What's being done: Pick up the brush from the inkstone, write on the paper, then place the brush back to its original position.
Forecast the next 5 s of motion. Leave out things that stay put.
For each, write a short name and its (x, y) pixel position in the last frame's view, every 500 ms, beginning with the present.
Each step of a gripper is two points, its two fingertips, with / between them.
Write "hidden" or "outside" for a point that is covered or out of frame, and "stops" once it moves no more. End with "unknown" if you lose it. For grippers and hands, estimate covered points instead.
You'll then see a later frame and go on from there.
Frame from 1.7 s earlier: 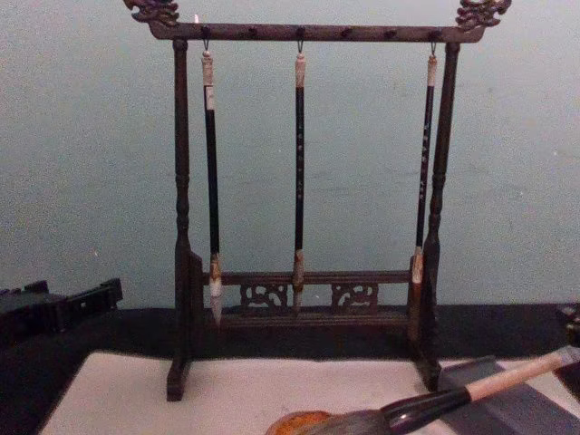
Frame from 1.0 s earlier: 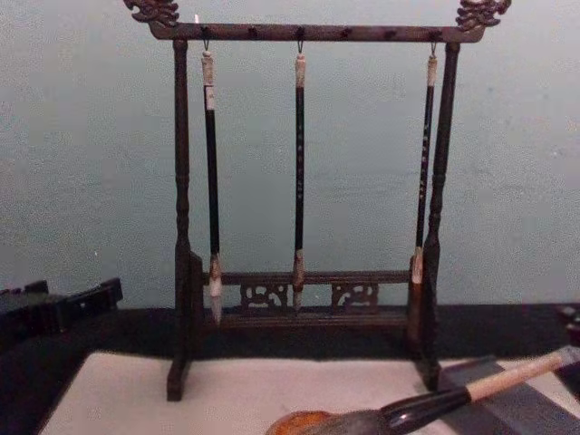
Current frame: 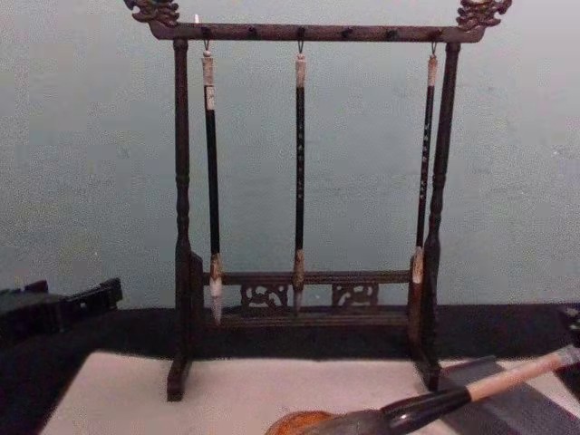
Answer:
right gripper: (564, 314)/(578, 285) outside outside outside outside (554, 328)/(578, 371) (547, 331)/(578, 379) (542, 326)/(569, 381) (533, 323)/(558, 383) (528, 321)/(553, 382) (526, 319)/(550, 380)

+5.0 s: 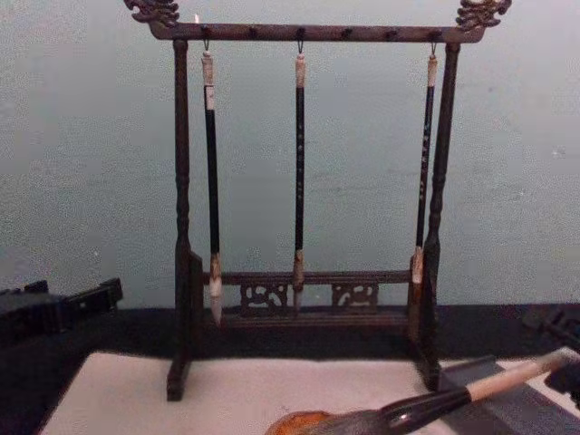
large calligraphy brush: (433, 402) (433, 402) (433, 402) (433, 402) (433, 402) (431, 397) (423, 383) (414, 368) (427, 357) (431, 350) (375, 362)
right gripper: (526, 319)/(550, 380) (527, 324)/(548, 377) (532, 334)/(550, 370) (535, 341)/(551, 365) (536, 339)/(552, 361) (535, 322)/(548, 343) (514, 295)/(522, 308) (488, 273)/(496, 279) (469, 235)/(476, 234) (447, 201)/(449, 195) (394, 213)/(393, 206)

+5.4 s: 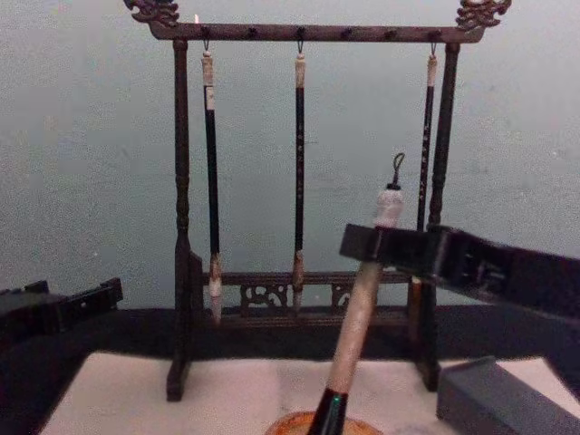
large calligraphy brush: (339, 388) (347, 407) (356, 411) (366, 392) (377, 374) (334, 396) (349, 418) (395, 393) (443, 358) (413, 321) (397, 315)
right gripper: (349, 247)/(346, 239) (368, 267)/(364, 260) (381, 270)/(377, 263) (387, 245)/(383, 239) (392, 221)/(388, 215) (347, 247)/(341, 240) (374, 276)/(369, 269) (417, 248)/(414, 241) (458, 207)/(459, 200) (433, 174)/(438, 167) (422, 176)/(428, 171)

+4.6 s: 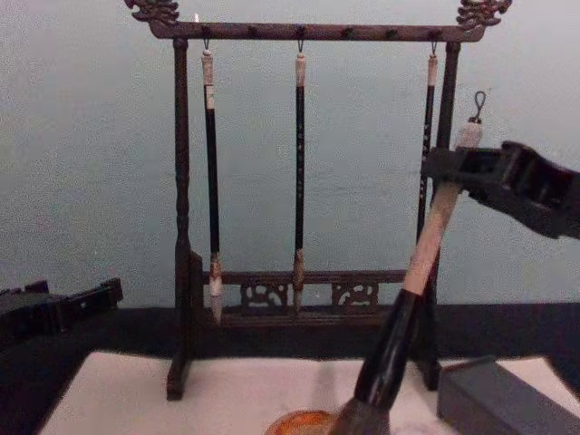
large calligraphy brush: (403, 314) (395, 315) (387, 316) (382, 321) (397, 337) (416, 354) (421, 375) (418, 399) (419, 402) (416, 401) (406, 408)
right gripper: (425, 168)/(430, 161) (421, 178)/(427, 174) (417, 188)/(424, 186) (415, 205)/(423, 203) (438, 238)/(443, 237) (467, 263)/(473, 262) (493, 294)/(500, 298) (515, 332)/(525, 344) (513, 337)/(524, 349) (511, 342)/(524, 354) (497, 342)/(504, 347)

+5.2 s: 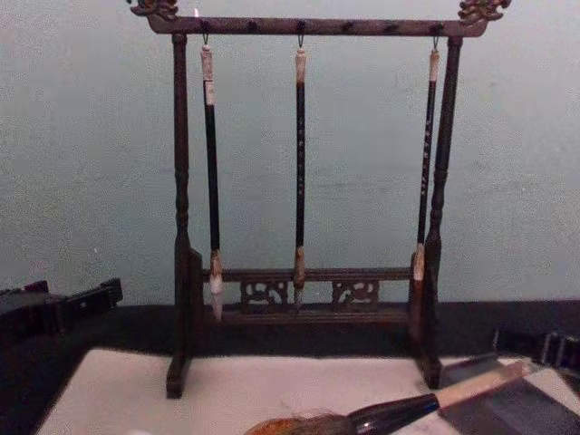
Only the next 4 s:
right gripper: (496, 338)/(500, 343) (484, 307)/(487, 311) (493, 306)/(500, 312) (505, 299)/(516, 311) (501, 296)/(515, 313) (479, 319)/(563, 272) stops

